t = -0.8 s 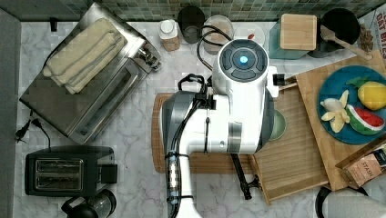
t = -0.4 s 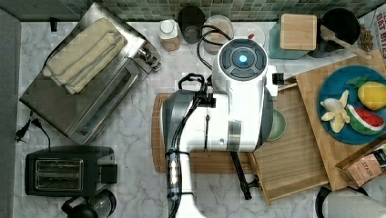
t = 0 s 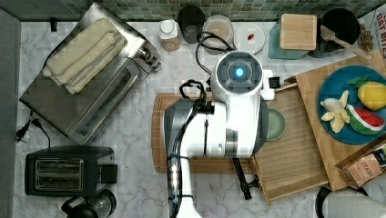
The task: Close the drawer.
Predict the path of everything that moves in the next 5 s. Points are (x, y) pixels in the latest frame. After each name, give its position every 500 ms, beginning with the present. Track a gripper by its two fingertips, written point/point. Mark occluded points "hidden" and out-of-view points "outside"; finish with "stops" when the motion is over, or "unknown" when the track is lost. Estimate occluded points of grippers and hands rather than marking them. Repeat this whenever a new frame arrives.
wooden drawer with black handle: (280, 143) (280, 143) (280, 143) (280, 143) (280, 143) (280, 143) (280, 143) (281, 143) (286, 142) (291, 140) (301, 136)
small green bowl: (270, 124) (270, 124) (270, 124) (270, 124) (270, 124) (270, 124) (270, 124) (271, 124) (275, 122) (280, 120) (291, 117)
robot gripper: (233, 88)/(235, 99) (215, 112)/(219, 120) (196, 137)/(202, 142) (183, 156)/(191, 159) (192, 153)/(199, 155) (196, 161)/(203, 164) (204, 161)/(211, 163) (222, 156)/(229, 158) (232, 154)/(239, 155) (240, 151)/(247, 152) (253, 148)/(260, 149)

